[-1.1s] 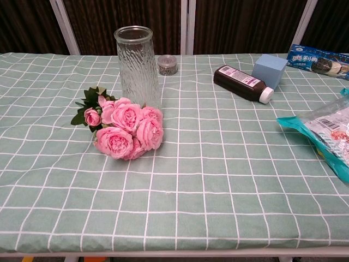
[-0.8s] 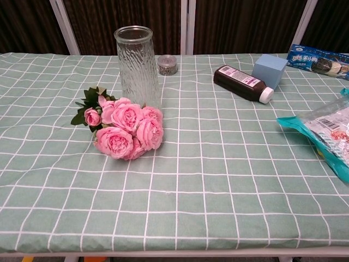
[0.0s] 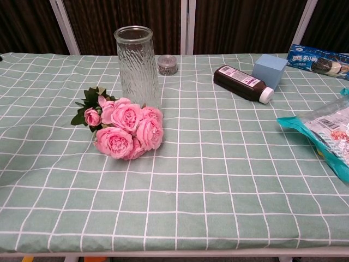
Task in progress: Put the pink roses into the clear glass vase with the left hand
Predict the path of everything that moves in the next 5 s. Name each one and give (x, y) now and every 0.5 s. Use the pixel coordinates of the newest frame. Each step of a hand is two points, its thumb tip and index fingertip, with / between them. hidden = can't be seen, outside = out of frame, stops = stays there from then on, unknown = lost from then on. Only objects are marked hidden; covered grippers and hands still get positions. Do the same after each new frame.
pink rose bouquet: (119, 123) (119, 123) (119, 123) (120, 123) (121, 124) (113, 132) (91, 126) (69, 99) hidden hidden hidden
clear glass vase: (139, 73) (139, 73) (139, 73) (141, 74) (148, 77) stops
left robot hand: (0, 128)/(2, 59) (31, 135)/(76, 69) (63, 139)/(106, 83) (86, 145)/(126, 95) (94, 149)/(132, 102) (91, 152)/(127, 112) (71, 131)/(105, 105) (48, 109)/(82, 74) outside outside outside

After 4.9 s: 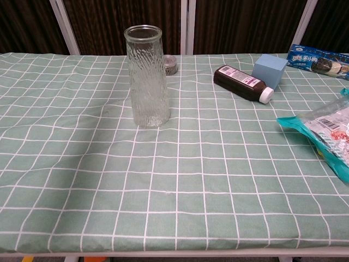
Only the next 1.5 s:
pink rose bouquet: hidden (113, 1) (136, 8) (149, 12)

